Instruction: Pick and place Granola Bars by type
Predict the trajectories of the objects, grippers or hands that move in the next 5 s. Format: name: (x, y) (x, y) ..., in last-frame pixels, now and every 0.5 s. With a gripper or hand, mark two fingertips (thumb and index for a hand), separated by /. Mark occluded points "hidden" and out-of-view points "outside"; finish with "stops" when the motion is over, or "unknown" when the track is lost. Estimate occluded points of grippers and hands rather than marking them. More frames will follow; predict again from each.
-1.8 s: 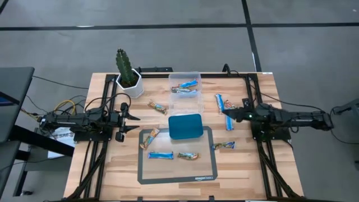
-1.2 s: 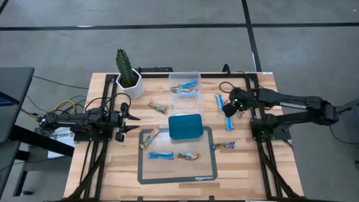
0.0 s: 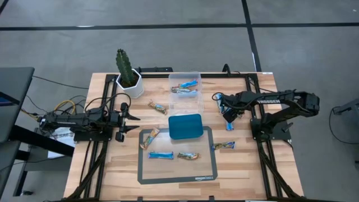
brown patterned granola bar: (234, 109) (233, 110) (231, 104) (215, 93) (196, 82) (189, 83) (186, 86) stops
robot's right gripper: (233, 114)/(239, 109) (233, 114)/(236, 111) (232, 108)/(233, 108) (213, 92)/(214, 91) (197, 81)/(197, 79) (190, 82)/(191, 79) (187, 89)/(189, 84) (201, 93)/(205, 89) (220, 106)/(225, 104) (225, 116)/(230, 115) (228, 115)/(234, 113)

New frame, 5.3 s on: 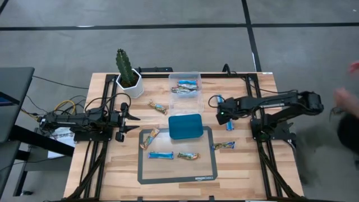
blue granola bar: (229, 120) (227, 120) (227, 119) (225, 109) (214, 100) (198, 98) (189, 99) (189, 103) (188, 107) stops
hand on the left: (351, 65)/(349, 72) (298, 30)/(291, 31) (240, 11)/(231, 13) (201, 17)/(192, 23) outside outside (205, 5)/(201, 9) (206, 6)/(200, 12) (207, 8)/(198, 16) (214, 8)/(205, 17) (229, 7)/(224, 16)
hand on the right: (342, 89)/(335, 93) (270, 60)/(263, 66) (232, 50)/(230, 56) (222, 55)/(223, 68) (231, 29)/(230, 41) (241, 1)/(238, 6) (233, 2)/(230, 7) (221, 6)/(216, 11) (208, 9)/(202, 15) (209, 9)/(201, 16) (230, 5)/(221, 13)
robot's right gripper: (225, 118)/(233, 115) (222, 122)/(230, 120) (226, 121)/(228, 120) (223, 112)/(225, 112) (209, 103)/(211, 101) (195, 101)/(195, 98) (187, 102)/(187, 100) (191, 104)/(191, 98) (201, 103)/(203, 95) (218, 118)/(221, 110) (232, 136)/(233, 128)

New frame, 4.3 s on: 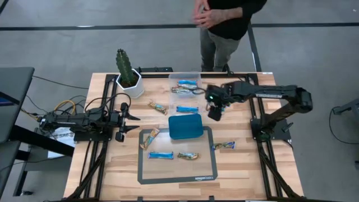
brown and blue granola bar: (223, 146) (223, 146) (223, 146) (223, 146) (223, 145) (214, 134) (200, 116) (186, 98) stops
hand on the left: (208, 9)/(197, 18) (223, 8)/(216, 17) (232, 8)/(229, 17) (221, 16)/(216, 22) (210, 23)/(204, 28) (212, 25)/(206, 29) (222, 23)/(217, 26) (232, 21)/(228, 24) (235, 20)/(231, 23) (238, 18)/(234, 22) (242, 16)/(237, 20)
hand on the right: (201, 11)/(194, 17) (222, 7)/(213, 14) (237, 7)/(228, 14) (232, 23)/(226, 31) (227, 39)/(224, 47) (238, 47)/(237, 55) (261, 50)/(259, 57) (284, 52)/(282, 60) outside outside outside
robot's right gripper: (212, 109)/(215, 101) (227, 129)/(230, 122) (231, 144)/(231, 136) (225, 145)/(224, 137) (223, 148)/(223, 143) (219, 145)/(219, 143) (202, 122)/(203, 120) (187, 101)/(188, 99) (186, 103)/(187, 101) (184, 103)/(187, 97) (173, 116)/(174, 107)

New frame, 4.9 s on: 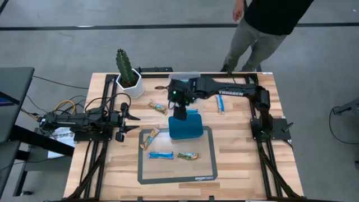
blue granola bar: (161, 155) (161, 155) (161, 155) (161, 155) (161, 155) (159, 154) hidden hidden hidden hidden (188, 102)
hand on the left: (241, 17)/(236, 21) (247, 12)/(243, 15) (253, 6)/(249, 9) (259, 2)/(255, 4) (264, 2)/(260, 5) (264, 3)/(260, 6) (282, 2)/(277, 12) (291, 1)/(285, 7) outside outside outside
hand on the right: outside outside outside outside outside outside (297, 12)/(289, 23) (298, 5)/(296, 10) outside outside outside
robot's right gripper: (175, 111)/(176, 102) (173, 144)/(171, 135) (167, 161)/(165, 152) (166, 160)/(165, 152) (167, 158)/(167, 151) (163, 155)/(163, 153) (164, 141)/(164, 138) (180, 109)/(180, 106) (187, 94)/(187, 92) (192, 99)/(192, 97) (192, 102)/(192, 100)

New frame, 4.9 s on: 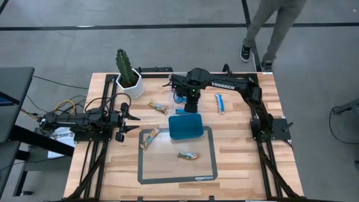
blue granola bar: (220, 104) (220, 104) (220, 104) (220, 104) (220, 104) (221, 103) (224, 103) (225, 103) (222, 104) (212, 106) (202, 108)
robot's right gripper: (192, 103)/(192, 101) (192, 103)/(193, 98) (191, 103)/(193, 95) (219, 102)/(226, 99) (218, 104)/(225, 102) (214, 105)/(221, 103) (219, 103)/(226, 101) (221, 104)/(227, 102) (221, 107)/(225, 106) (218, 105)/(219, 105) (205, 104)/(206, 102)

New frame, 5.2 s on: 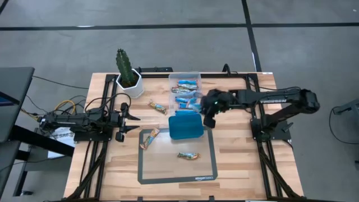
blue granola bar: (198, 108) (187, 125) (186, 130) (186, 134) stops
brown patterned granola bar: (188, 156) (188, 156) (188, 156) (188, 156) (188, 156) hidden hidden (181, 146) (182, 132) (185, 121) (186, 123)
robot's right gripper: (199, 113)/(199, 111) (192, 128)/(191, 126) (192, 130)/(191, 126) (192, 131)/(191, 123) (193, 149)/(191, 140) (189, 159)/(188, 151) (190, 158)/(189, 152) (186, 156)/(185, 152) (184, 131)/(184, 127) (186, 126)/(186, 122) (185, 129)/(184, 120)

